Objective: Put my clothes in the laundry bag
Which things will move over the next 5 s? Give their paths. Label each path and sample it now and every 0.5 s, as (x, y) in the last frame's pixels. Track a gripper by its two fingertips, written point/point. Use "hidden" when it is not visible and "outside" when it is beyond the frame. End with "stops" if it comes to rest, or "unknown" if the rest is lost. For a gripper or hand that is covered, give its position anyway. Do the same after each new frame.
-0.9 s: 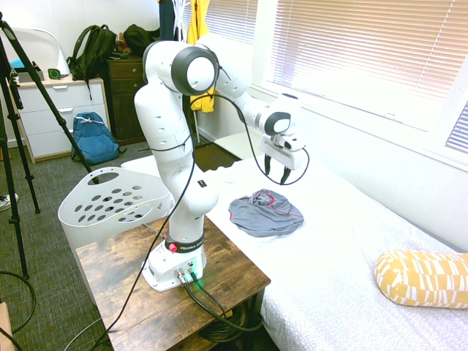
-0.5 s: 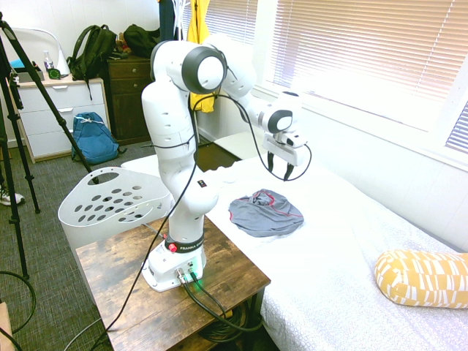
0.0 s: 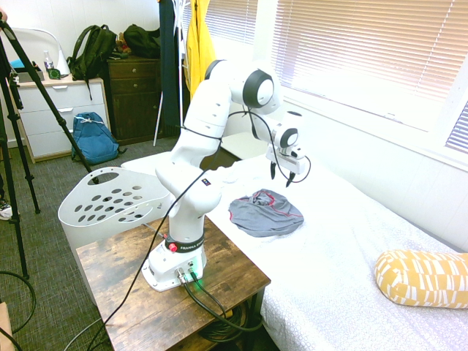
gray garment with red trim: (266, 214) (266, 214) (266, 214) (266, 215) (266, 215) (266, 212) (266, 204) (266, 195) (239, 173) (198, 145) (174, 149)
gripper: (288, 185)/(274, 177) (282, 199)/(271, 191) (268, 213)/(257, 205) (266, 221)/(255, 212) (265, 220)/(256, 213) (265, 218)/(259, 214) (267, 209)/(266, 208) (270, 178)/(270, 178) (254, 135)/(253, 135) (203, 108)/(202, 108) (153, 102)/(153, 102)

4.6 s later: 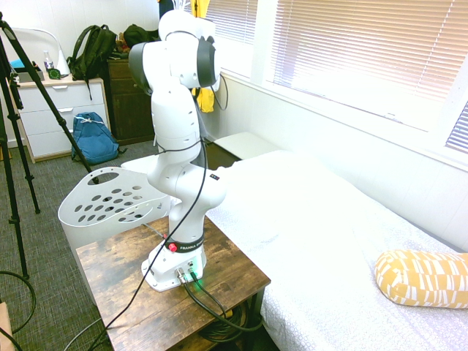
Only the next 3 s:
gray garment with red trim: (190, 139) (170, 151) (149, 163) (133, 173) hidden hidden hidden
gripper: (192, 104)/(192, 104) (146, 104)/(145, 104) (126, 120)/(126, 120) (130, 137)/(130, 137) (131, 137)/(128, 137) (156, 131)/(145, 130) (237, 138)/(221, 134)

